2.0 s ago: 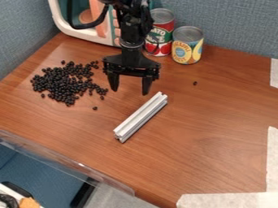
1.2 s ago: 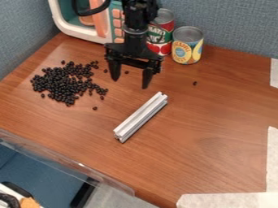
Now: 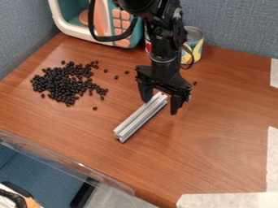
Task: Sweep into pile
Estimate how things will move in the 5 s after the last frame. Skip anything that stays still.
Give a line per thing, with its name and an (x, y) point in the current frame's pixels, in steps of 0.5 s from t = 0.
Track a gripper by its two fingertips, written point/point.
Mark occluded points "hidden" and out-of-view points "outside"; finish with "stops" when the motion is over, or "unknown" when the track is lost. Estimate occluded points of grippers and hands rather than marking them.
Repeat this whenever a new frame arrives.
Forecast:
silver aluminum bar: (141, 117) (141, 117) (141, 117) (141, 117) (141, 117) (142, 118) (143, 119) (142, 120) (134, 117) (110, 104) (93, 97)
black robot gripper: (146, 102)/(173, 115) (145, 101)/(172, 114) (136, 88)/(164, 102) (129, 103)/(157, 115) (123, 120)/(149, 129) (131, 116)/(152, 124) (139, 113)/(154, 119) (141, 111)/(154, 117) (133, 109)/(146, 114) (109, 95)/(121, 100) (91, 87)/(103, 92)

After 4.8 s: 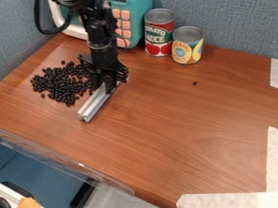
silver aluminum bar: (99, 99) (84, 94) (70, 92) (68, 93) (105, 74) (154, 73) (187, 73) (207, 78) (202, 84) (188, 91) (157, 96)
pile of black beans: (65, 82) (62, 82) (58, 81) stops
black robot gripper: (97, 89)/(109, 94) (83, 84)/(94, 89) (69, 82)/(79, 86) (67, 83)/(78, 87) (103, 64)/(116, 69) (153, 64)/(165, 69) (187, 64)/(198, 69) (207, 69)/(218, 75) (201, 76)/(213, 81) (186, 83)/(198, 88) (155, 87)/(168, 92)

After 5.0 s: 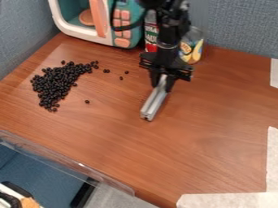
silver aluminum bar: (157, 96) (131, 92) (99, 89) (69, 90) (58, 90) (68, 81) (94, 70) (110, 69) (105, 71) (89, 75) (76, 78)
pile of black beans: (58, 83) (58, 83) (58, 83) (55, 83) (49, 84) (47, 84) stops
black robot gripper: (155, 87)/(168, 92) (128, 84)/(141, 88) (96, 81)/(109, 84) (64, 83)/(77, 85) (54, 83)/(67, 85) (63, 73)/(76, 76) (90, 63)/(103, 65) (106, 62)/(118, 65) (101, 64)/(113, 67) (85, 69)/(97, 71) (72, 71)/(84, 74)

